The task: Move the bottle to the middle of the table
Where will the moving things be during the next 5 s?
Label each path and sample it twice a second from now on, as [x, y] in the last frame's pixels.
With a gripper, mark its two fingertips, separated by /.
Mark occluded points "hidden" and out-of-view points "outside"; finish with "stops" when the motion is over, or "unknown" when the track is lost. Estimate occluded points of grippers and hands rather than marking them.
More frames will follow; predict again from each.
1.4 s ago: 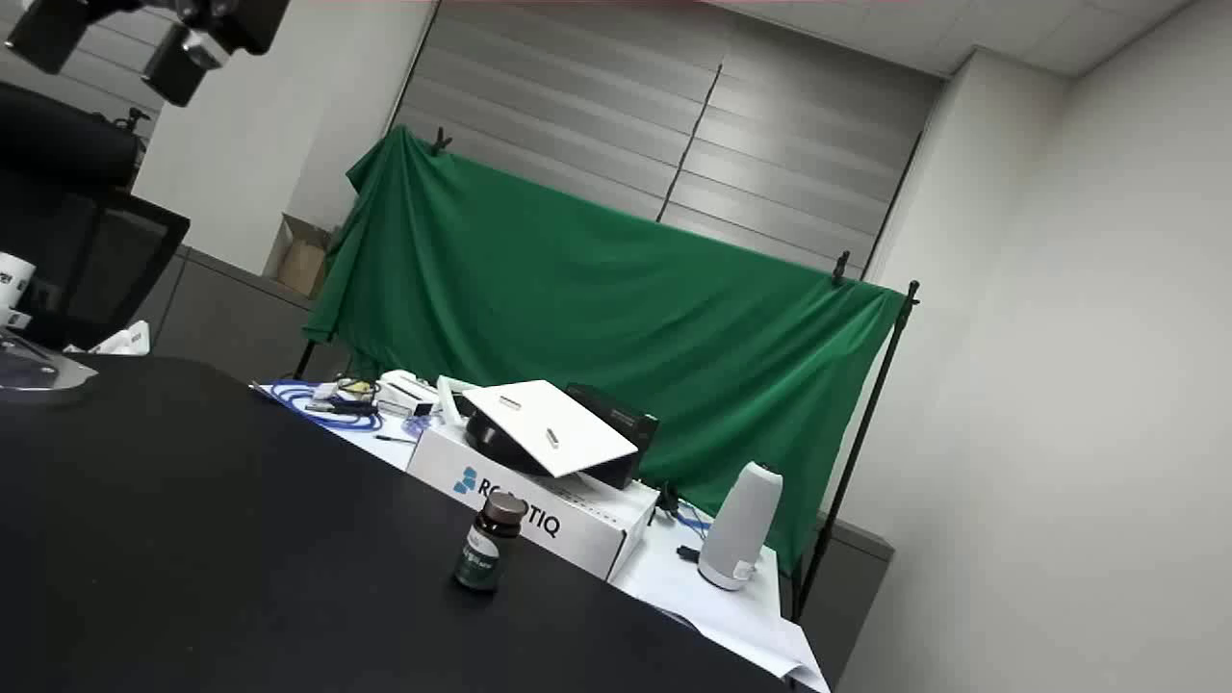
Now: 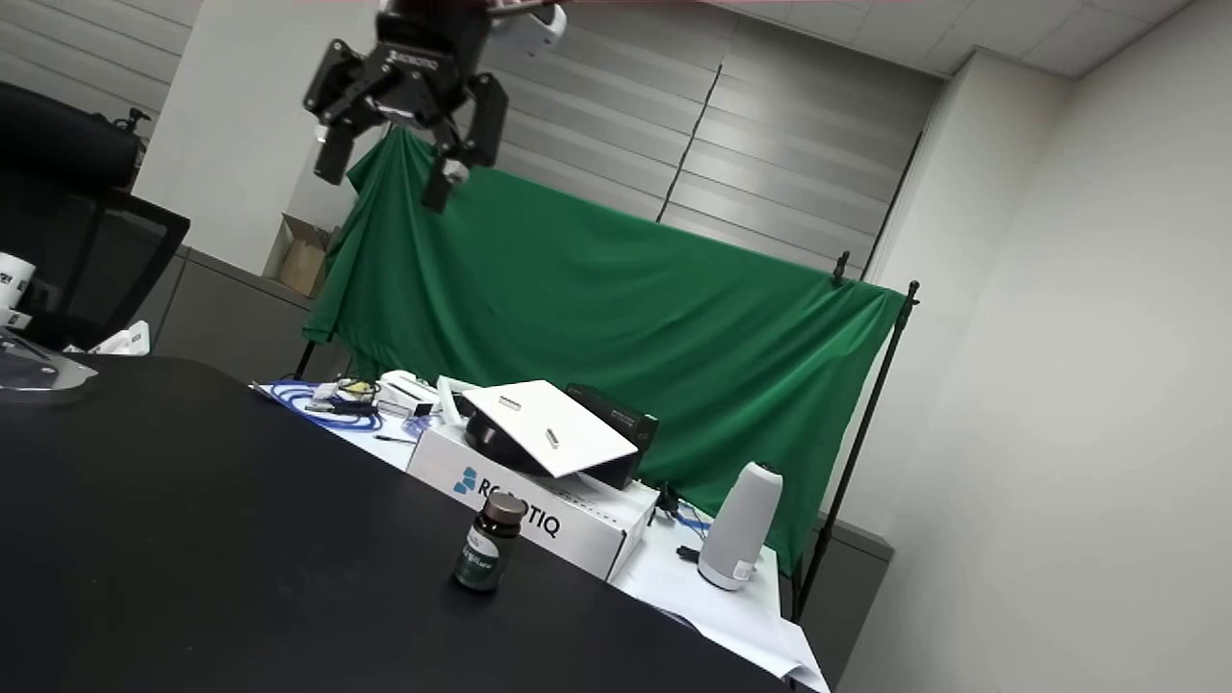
brown bottle with green label: [489, 543] [489, 543] [489, 543] [489, 543] [489, 543] [489, 543] [489, 543] [489, 543] [489, 543] [489, 537] [491, 507]
gripper: [426, 207]/[330, 180] [573, 260]/[503, 239] [590, 263]/[535, 243] [591, 263]/[536, 243] [576, 326]/[523, 303] [534, 435]/[485, 409] [541, 475]/[493, 448] [544, 497]/[495, 469] [533, 514]/[484, 486] [522, 524]/[485, 502] [521, 522]/[491, 504]

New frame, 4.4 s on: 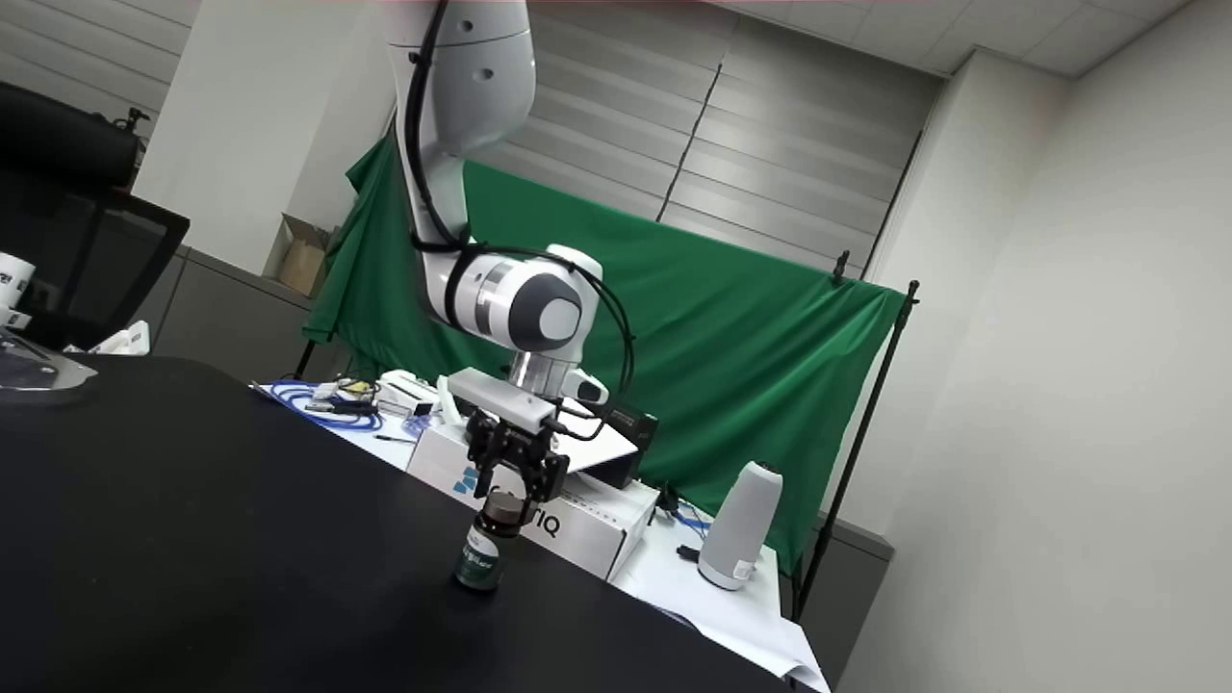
brown bottle with green label: [489, 543] [490, 513] [492, 484] [480, 452] [442, 417] [406, 401] [374, 464] [342, 527] [321, 586] [324, 610] [322, 614]
gripper: [525, 523]/[482, 498] [522, 523]/[491, 505] [510, 499]/[478, 482] [533, 409]/[499, 395] [518, 350]/[479, 334] [446, 369]/[404, 346] [399, 431]/[351, 406] [381, 488]/[330, 465] [368, 547]/[317, 524] [368, 569]/[320, 547] [371, 574]/[304, 544]

